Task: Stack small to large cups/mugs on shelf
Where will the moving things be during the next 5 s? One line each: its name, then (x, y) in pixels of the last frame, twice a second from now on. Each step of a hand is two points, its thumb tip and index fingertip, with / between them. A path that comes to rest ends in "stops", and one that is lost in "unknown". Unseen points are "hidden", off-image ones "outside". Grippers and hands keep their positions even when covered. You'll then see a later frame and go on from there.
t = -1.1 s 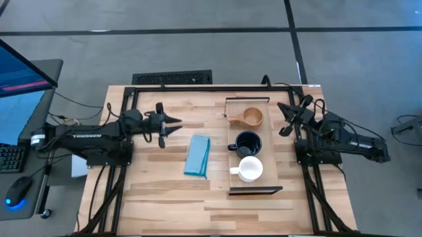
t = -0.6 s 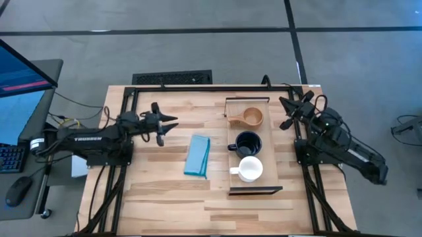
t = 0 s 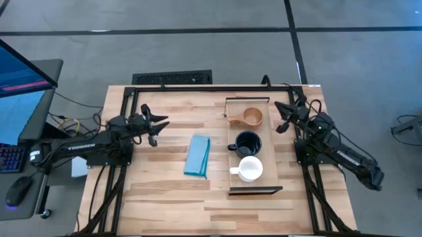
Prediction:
human hand: outside outside outside outside outside outside outside outside outside (0, 228)/(3, 215) (0, 215)/(7, 201)

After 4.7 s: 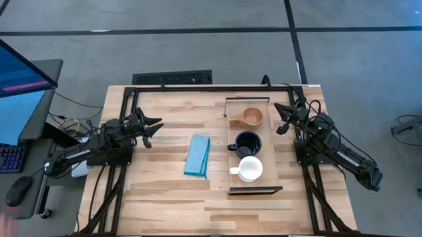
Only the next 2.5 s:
human hand: (0, 228)/(3, 215) (0, 206)/(11, 192) (1, 198)/(11, 185) stops

